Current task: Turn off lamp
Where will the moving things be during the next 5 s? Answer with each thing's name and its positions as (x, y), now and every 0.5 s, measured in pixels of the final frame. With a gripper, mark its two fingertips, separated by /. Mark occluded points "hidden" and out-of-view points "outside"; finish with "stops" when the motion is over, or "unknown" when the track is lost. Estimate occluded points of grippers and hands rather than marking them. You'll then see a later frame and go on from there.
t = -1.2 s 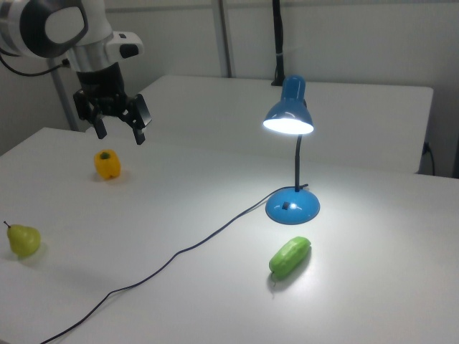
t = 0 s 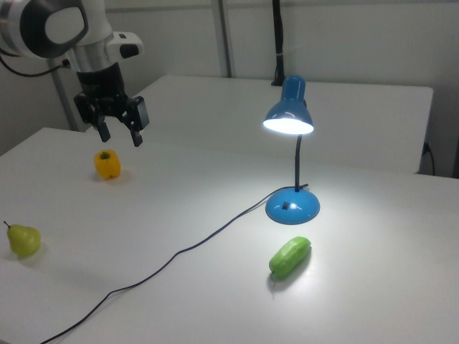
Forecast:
gripper: (139, 144)/(109, 140) (131, 146)/(119, 144) (127, 151)/(121, 151) (126, 160)/(125, 160) (150, 193)/(150, 193) (195, 206)/(195, 206) (243, 201)/(243, 201) (265, 193)/(265, 193) (280, 194)/(279, 194) (287, 190)/(286, 190) (289, 195)/(289, 195)

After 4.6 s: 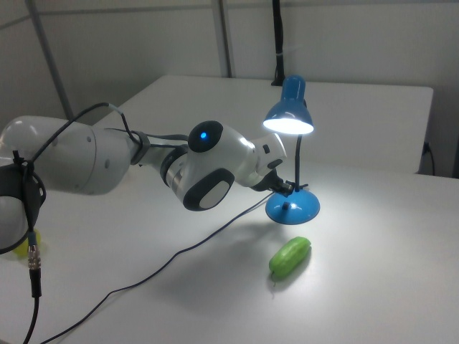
gripper: (287, 193)/(287, 193) (291, 195)/(290, 195) (292, 199)/(291, 199) (289, 202)/(289, 202) (286, 201)/(286, 201) (284, 209)/(283, 209) (278, 220)/(278, 220) (240, 220)/(225, 214) (226, 223)/(194, 202) (194, 199)/(168, 173) (142, 145)/(113, 129)

